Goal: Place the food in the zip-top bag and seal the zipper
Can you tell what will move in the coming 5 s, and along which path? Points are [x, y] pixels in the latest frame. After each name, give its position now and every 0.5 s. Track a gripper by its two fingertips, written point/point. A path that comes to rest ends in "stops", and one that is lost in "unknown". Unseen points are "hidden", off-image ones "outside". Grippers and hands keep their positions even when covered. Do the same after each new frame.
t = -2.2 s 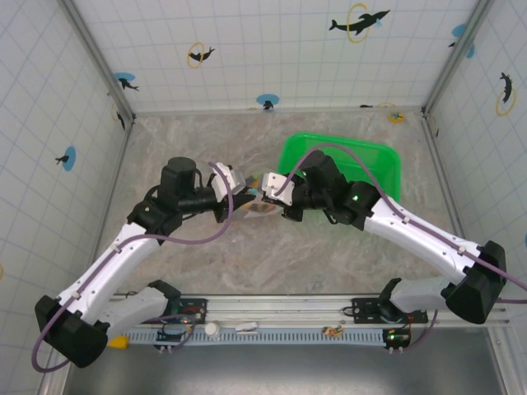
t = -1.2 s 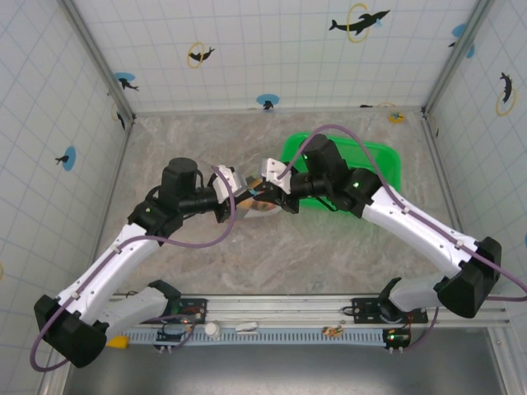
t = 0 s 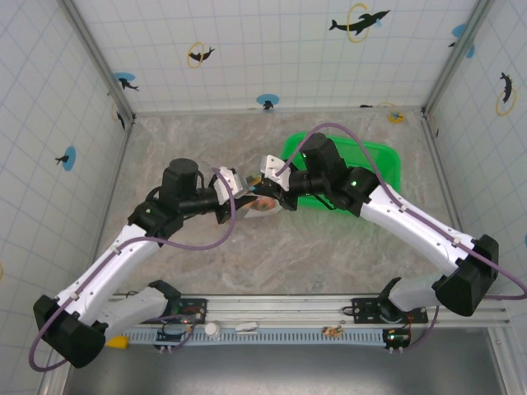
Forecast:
clear zip-top bag: [258, 197] [256, 196] [255, 196] [253, 196] [249, 196] [246, 188] [233, 175] [249, 179] [255, 206] [260, 224] [261, 227]
yellow toy pear: [244, 201] [243, 201] [241, 201] [239, 202] [232, 205] [226, 204] [215, 194] [226, 184] [232, 201] [236, 212] [238, 214]
red toy vegetable with green leaves: [259, 198] [258, 198] [257, 197] [256, 196] [253, 193] [247, 187] [231, 174] [239, 171] [250, 193] [257, 207] [258, 207]
dark toy eggplant: hidden hidden hidden [242, 212] [238, 217] [233, 215] [220, 201] [222, 176] [226, 191] [228, 201] [229, 205]
orange toy fruit: [257, 181] [257, 181] [258, 182] [259, 184] [259, 196] [249, 196] [231, 185] [233, 173] [244, 184] [250, 190] [248, 191]
brown toy potato: hidden hidden hidden hidden [226, 225] [222, 225] [212, 221] hidden hidden [220, 217] [220, 220]
pink toy peach: [266, 203] [265, 202] [265, 201] [264, 202] [260, 211] [253, 208] [238, 192] [245, 188] [253, 206] [257, 217] [258, 217]
robot's left gripper: [254, 192]/[256, 197] [255, 193]/[255, 193] [252, 194]/[252, 194] [241, 184]/[241, 184] [226, 168]/[226, 168] [217, 162]/[217, 162] [201, 134]/[201, 134] [234, 190]/[234, 190] [245, 241]/[245, 241] [264, 269]/[265, 270] [275, 266]/[285, 279]
robot's right gripper: [255, 192]/[255, 190] [254, 192]/[255, 190] [259, 193]/[259, 191] [269, 188]/[269, 186] [291, 178]/[292, 176] [304, 174]/[306, 173] [301, 159]/[313, 149] [304, 159]/[318, 149] [304, 160]/[318, 151] [306, 161]/[320, 153] [312, 170]/[327, 162]

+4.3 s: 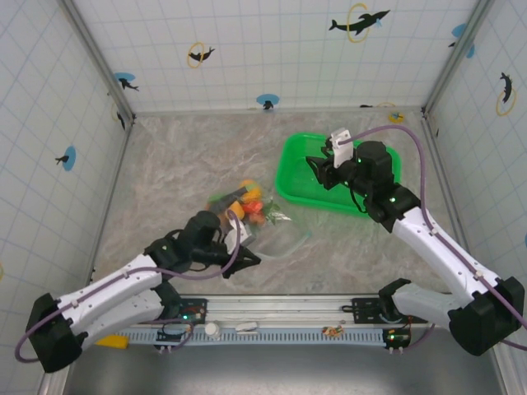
clear zip-top bag: [259, 222] [261, 226] [262, 230] stops
green plastic basket: [338, 174] [338, 174] [338, 174] [338, 174] [328, 170] [303, 158] [279, 146] stops
robot's left gripper: [259, 261]/[259, 261] [275, 274]/[277, 276] [272, 252]/[287, 275] [249, 194]/[272, 205] [215, 181]/[242, 188] [167, 195]/[194, 189] [159, 214]/[185, 207] [156, 210]/[183, 204] stops
robot's right gripper: [307, 158]/[320, 150] [309, 166]/[323, 159] [317, 169]/[335, 161] [385, 179]/[407, 188] [350, 189]/[365, 198] [344, 161]/[372, 170] [369, 209]/[398, 214] [375, 206]/[403, 214] [367, 201]/[396, 205] stops

